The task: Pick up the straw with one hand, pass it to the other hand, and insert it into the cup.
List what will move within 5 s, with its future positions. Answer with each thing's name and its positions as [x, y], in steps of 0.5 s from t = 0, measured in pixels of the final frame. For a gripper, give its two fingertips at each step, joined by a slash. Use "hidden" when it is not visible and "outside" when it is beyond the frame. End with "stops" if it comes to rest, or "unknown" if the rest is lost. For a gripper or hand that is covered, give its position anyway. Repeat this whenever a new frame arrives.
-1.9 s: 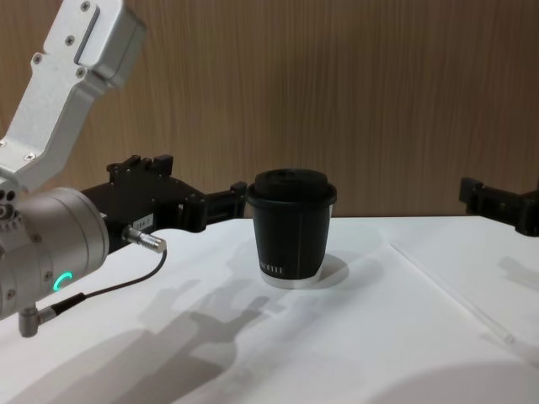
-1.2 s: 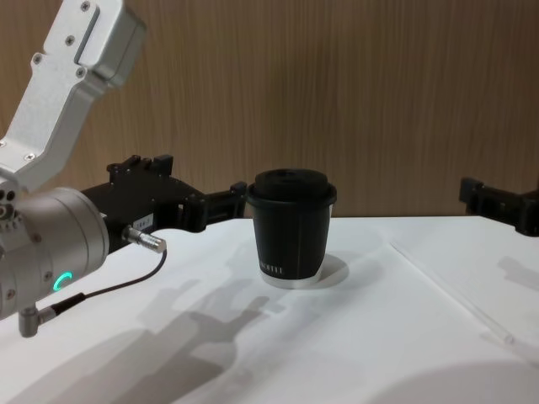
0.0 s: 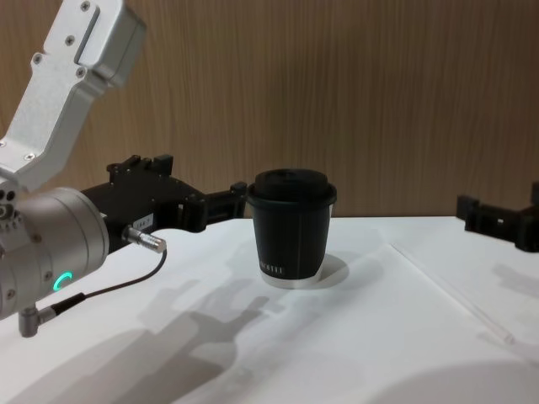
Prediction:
white straw: [445, 285] [445, 285] [445, 285] [445, 285] [445, 285] [445, 285] [445, 285] [439, 284] [448, 274] [461, 218] [465, 143]
right gripper: [463, 206]/[537, 192] [451, 254]/[516, 233] [451, 279]/[515, 263] [450, 295]/[513, 277] [446, 309]/[510, 287] [450, 312]/[503, 291] [461, 310]/[493, 297] [479, 308]/[487, 303] [486, 299]/[494, 295] [500, 247]/[507, 242] [508, 179]/[515, 172]

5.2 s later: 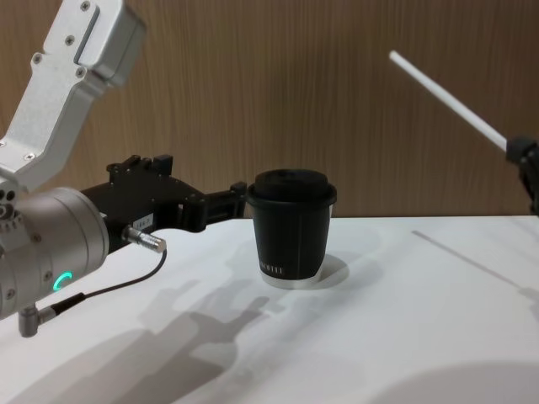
white straw: [467, 113] [460, 48] [458, 21] [461, 13] [463, 11] [463, 11] stops
left gripper: [167, 161]/[241, 189] [167, 161]/[241, 189] [182, 145]/[256, 172] [208, 96]/[282, 114] [242, 34]/[319, 38] [268, 0]/[345, 0] outside outside outside outside outside
right gripper: [511, 152]/[518, 144] [500, 88]/[508, 77] [498, 62]/[506, 50] [497, 52]/[505, 40] stops

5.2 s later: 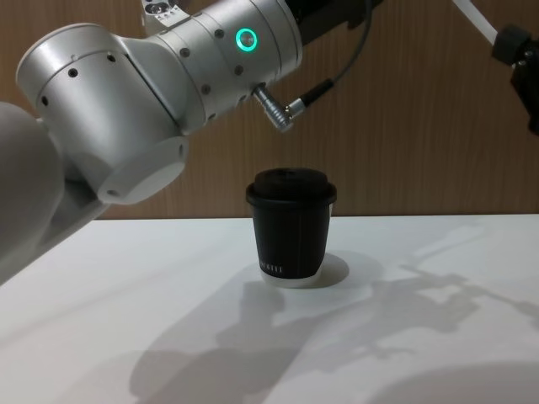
white straw: [468, 9] [470, 8] [471, 6] [472, 4] [472, 1] [447, 4] [416, 8] [385, 13] [342, 25] [316, 13] [285, 17]
right gripper: [497, 48]/[505, 36] [487, 53]/[512, 28] [477, 58]/[519, 21] [469, 64]/[525, 15] [466, 69]/[530, 12] stops

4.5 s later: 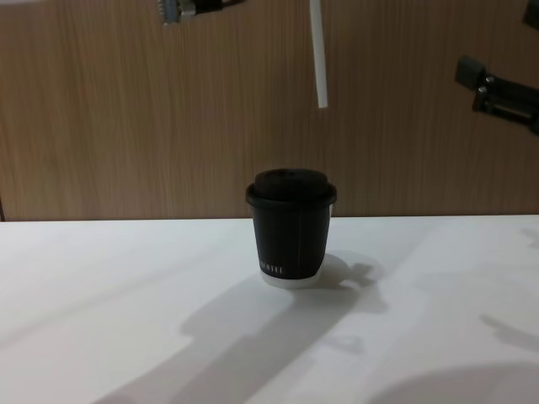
white straw: [316, 13] [285, 17] [282, 35] [279, 53] [278, 66] [280, 74] [283, 78] [284, 81] [284, 85] [286, 89] [286, 145]
left gripper: outside outside outside outside outside [275, 10]/[286, 10] [277, 16]/[289, 16] [278, 21]/[290, 21] [279, 26]/[291, 26] [280, 30]/[292, 30] [259, 33]/[320, 33]

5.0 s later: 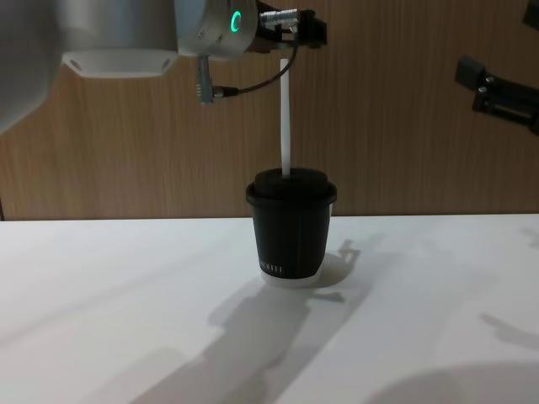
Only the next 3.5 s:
left gripper: [259, 33]/[320, 33] [237, 35]/[337, 32] [243, 18]/[343, 14] [246, 3]/[347, 0] [243, 0]/[352, 0] [243, 0]/[356, 0] stops
right gripper: [465, 70]/[531, 12] [464, 66]/[531, 10] [455, 45]/[523, 11] [447, 28]/[516, 17] [445, 33]/[513, 32] [445, 36]/[513, 39] stops

